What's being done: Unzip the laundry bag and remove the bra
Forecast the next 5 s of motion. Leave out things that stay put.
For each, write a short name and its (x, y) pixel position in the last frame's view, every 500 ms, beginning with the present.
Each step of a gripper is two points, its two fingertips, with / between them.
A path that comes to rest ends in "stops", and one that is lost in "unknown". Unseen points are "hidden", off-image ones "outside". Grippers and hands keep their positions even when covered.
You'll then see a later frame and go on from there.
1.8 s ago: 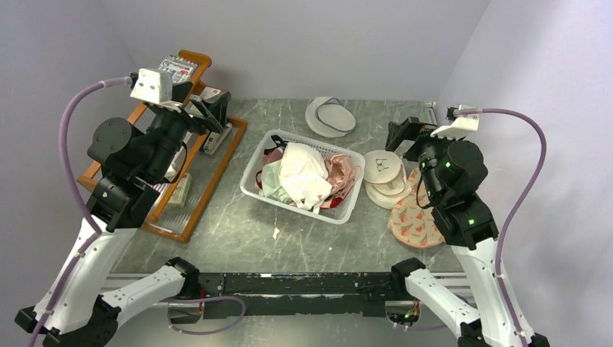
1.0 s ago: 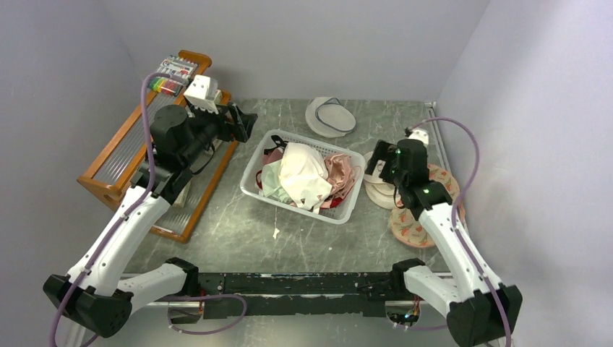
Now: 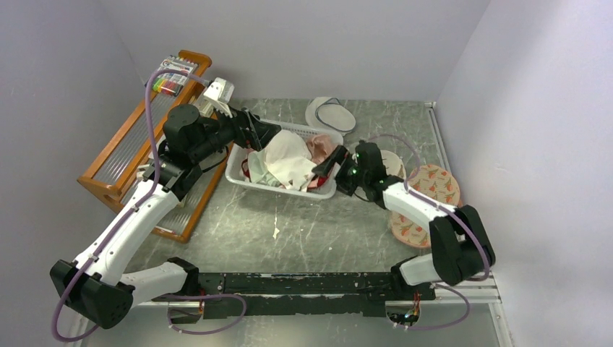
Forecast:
peach floral laundry bag: (425, 207) (425, 207) (425, 207) (424, 202) (404, 195) (375, 189) (355, 186) (351, 186) (351, 182) (354, 181) (299, 184)
robot's left gripper: (261, 118)/(281, 128) (258, 116)/(278, 127) (258, 116)/(278, 127) (257, 116)/(278, 125) (258, 117)/(279, 126) (269, 125)/(288, 134) (305, 153)/(318, 166) (319, 169)/(329, 185) (334, 195)/(340, 206) (335, 197)/(342, 206) (279, 132)/(296, 150)
robot's right gripper: (313, 169)/(330, 184) (353, 156)/(379, 167) (387, 202)/(405, 217) (396, 212)/(397, 213) (425, 162)/(426, 163) (382, 159)/(383, 159) (351, 196)/(351, 196) (347, 193)/(348, 192) (350, 186)/(350, 186) (348, 190)/(348, 190) (322, 161)/(324, 161)

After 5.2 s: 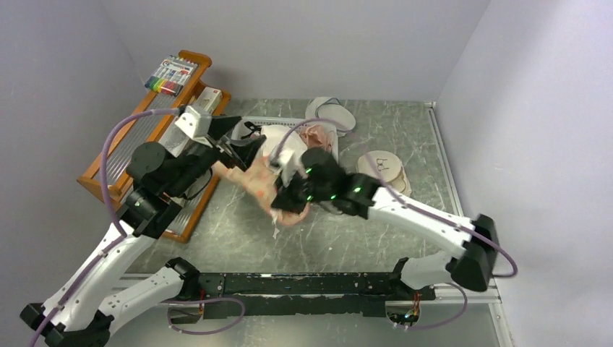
peach floral laundry bag: (262, 187) (261, 245) (274, 226) (284, 225) (286, 225) (286, 225) (286, 225) (288, 226) (290, 222) stops
robot's left gripper: (242, 117)/(265, 135) (240, 115)/(264, 128) (251, 120)/(275, 132) (280, 134)/(299, 149) (306, 187)/(313, 211) (325, 241)/(320, 262) (324, 238)/(320, 258) (322, 246)/(322, 246) (325, 229)/(325, 229) (324, 224)/(324, 224) (324, 222)/(324, 222)
robot's right gripper: (274, 203)/(274, 202) (300, 224)/(302, 222) (316, 233)/(323, 231) (313, 211)/(341, 206) (349, 182)/(378, 185) (345, 187)/(371, 189) (351, 189)/(376, 193) (350, 190)/(375, 193) (347, 205)/(365, 207) (331, 233)/(336, 233) (324, 229)/(328, 228)

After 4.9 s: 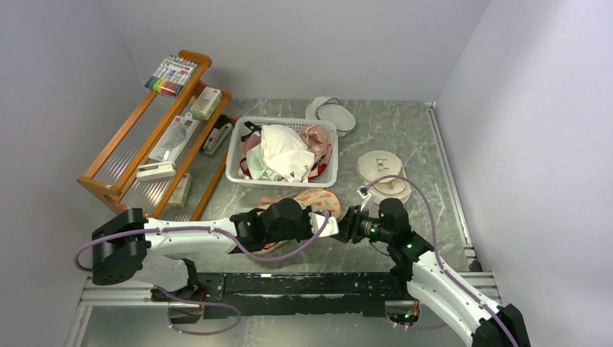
peach floral laundry bag: (294, 220) (294, 220) (294, 220) (294, 220) (292, 220) (291, 220) (291, 220) (291, 223) (287, 227) stops
robot's left gripper: (324, 222)/(324, 222) (324, 222)/(324, 222) (324, 222)/(324, 222) (324, 222)/(324, 222) (324, 217)/(324, 217) (323, 216)/(323, 216) (321, 214)/(321, 214) (323, 217)/(323, 234) (325, 206)/(331, 223) (328, 224)/(338, 234) (328, 228)/(328, 228)
robot's right gripper: (325, 231)/(329, 231) (325, 224)/(327, 224) (327, 225)/(328, 224) (326, 226)/(328, 225) (326, 227)/(328, 226) (325, 222)/(326, 221) (338, 213)/(338, 213) (340, 212)/(340, 212) (336, 225)/(336, 225) stops

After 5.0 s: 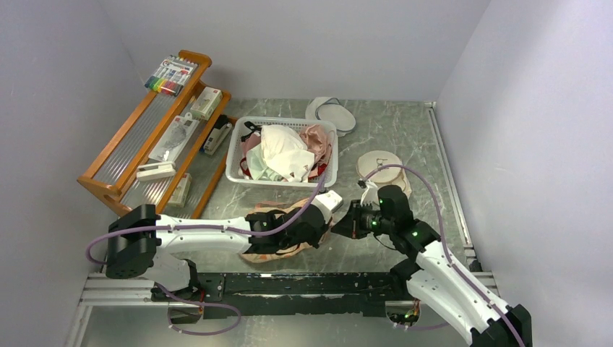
peach floral laundry bag: (285, 230) (284, 230) (280, 229) (292, 223) (339, 216) (363, 209) (349, 207) (342, 206) (343, 203) (344, 200) (336, 201)
robot's left gripper: (328, 228)/(328, 228) (324, 240)/(324, 240) (319, 246)/(319, 246) (321, 248)/(321, 248) (363, 243)/(363, 243) (366, 232)/(366, 232) (313, 221)/(319, 233) (329, 215)/(334, 240) (323, 228)/(324, 232) (315, 224)/(315, 224) (304, 210)/(304, 210)
robot's right gripper: (332, 229)/(333, 229) (334, 231)/(335, 231) (329, 220)/(330, 220) (333, 219)/(333, 219) (378, 215)/(379, 215) (382, 221)/(383, 221) (346, 234)/(347, 234) (336, 235)/(337, 235) (336, 234)/(336, 234) (342, 239)/(343, 239) (349, 220)/(350, 220)

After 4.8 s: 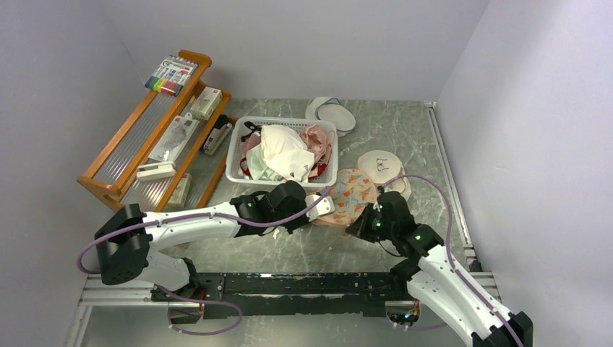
peach floral laundry bag: (342, 199) (328, 205) (320, 208) (319, 208) (321, 208) (322, 210) (314, 215) (303, 218) (299, 219) (293, 217) (287, 213)
black bra: hidden hidden hidden hidden hidden (318, 220) (310, 222) (300, 224) (296, 224) hidden hidden
robot's left gripper: (308, 216)/(308, 216) (301, 204)/(303, 214) (315, 207)/(317, 227) (316, 213)/(320, 227) (317, 220)/(317, 220) (309, 216)/(309, 216) (306, 210)/(309, 221) (314, 204)/(318, 229) (318, 218)/(321, 230) (312, 213)/(312, 213) (301, 207)/(301, 207)
robot's right gripper: (348, 230)/(348, 230) (336, 218)/(337, 218) (329, 225)/(330, 225) (327, 227)/(328, 227) (328, 228)/(329, 228) (358, 225)/(359, 226) (350, 219)/(350, 220) (329, 229)/(329, 229) (326, 229)/(326, 229) (334, 215)/(335, 215) (339, 216)/(340, 216)

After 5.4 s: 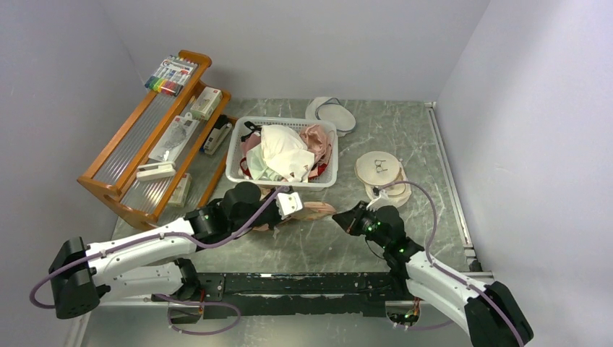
peach floral laundry bag: (284, 211) (284, 219) (289, 227) (295, 234) (295, 234) (295, 234) (293, 236) (292, 239) stops
robot's left gripper: (298, 206)/(298, 206) (304, 208)/(304, 208) (315, 211)/(317, 225) (297, 182)/(305, 204) (225, 146)/(251, 156) stops
robot's right gripper: (334, 215)/(335, 215) (332, 208)/(333, 208) (353, 189)/(369, 194) (329, 202)/(350, 198) (297, 240)/(317, 225) (300, 248)/(317, 231) (309, 247)/(313, 244) (305, 242)/(306, 241) (299, 232)/(300, 232) (294, 240)/(301, 240) (275, 249)/(290, 240)

